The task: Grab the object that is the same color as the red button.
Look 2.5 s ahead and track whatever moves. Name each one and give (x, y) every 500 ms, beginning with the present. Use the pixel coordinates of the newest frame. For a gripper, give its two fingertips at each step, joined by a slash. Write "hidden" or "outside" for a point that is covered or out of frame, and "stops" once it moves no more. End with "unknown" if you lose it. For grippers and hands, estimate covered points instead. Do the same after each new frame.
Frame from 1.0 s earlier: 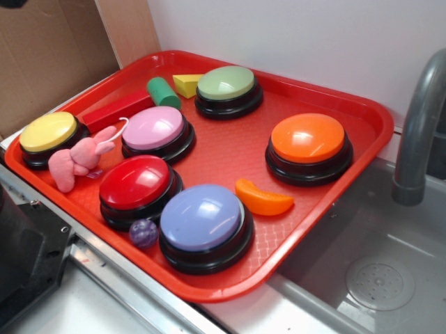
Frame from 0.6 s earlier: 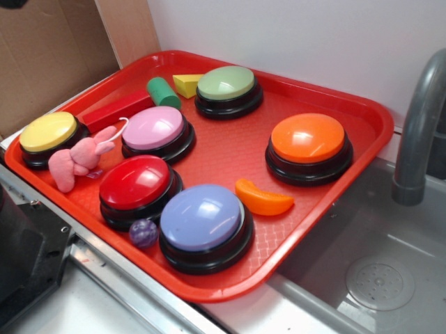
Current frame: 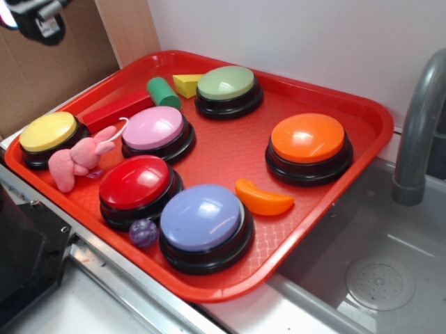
robot's right gripper: (19, 29)/(52, 42) (53, 55)/(80, 67) (90, 89)/(111, 104) (101, 107)/(121, 122) (106, 111)/(122, 123) (107, 114)/(123, 124)

